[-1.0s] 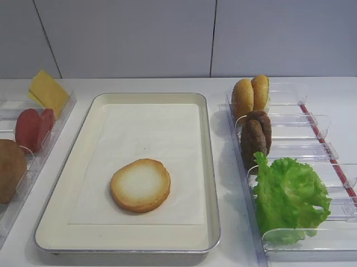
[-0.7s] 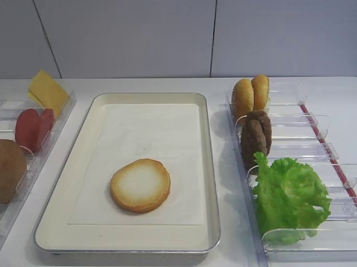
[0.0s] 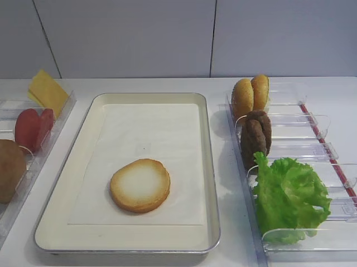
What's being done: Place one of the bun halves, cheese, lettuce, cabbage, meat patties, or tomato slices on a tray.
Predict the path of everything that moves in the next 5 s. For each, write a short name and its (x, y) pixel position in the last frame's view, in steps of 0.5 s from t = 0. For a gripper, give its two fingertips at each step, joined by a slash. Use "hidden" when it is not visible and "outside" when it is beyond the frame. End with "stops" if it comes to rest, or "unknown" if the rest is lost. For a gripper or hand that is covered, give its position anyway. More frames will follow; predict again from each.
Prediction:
green lettuce leaf: (273, 198) (273, 198) (273, 198) (261, 185) (248, 172) (181, 157) (114, 153) (124, 170) (134, 178) (138, 178) (141, 180)
robot's right gripper: outside (302, 137)/(335, 151) (256, 173)/(291, 176) (243, 196)/(268, 198) (261, 192)/(263, 192) (168, 134)/(170, 134) (102, 142)/(104, 143) (120, 165)/(122, 166) (143, 172)/(145, 172) (139, 167)/(148, 168) (139, 161)/(166, 161)

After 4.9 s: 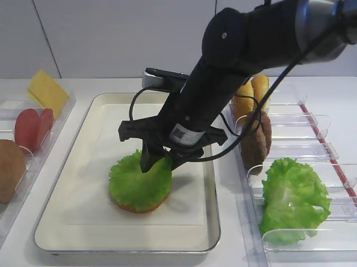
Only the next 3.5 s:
robot's right gripper: (141, 167)/(163, 167) (164, 129)/(192, 125) (185, 84)/(213, 79) (289, 82)/(325, 72) outside outside outside outside

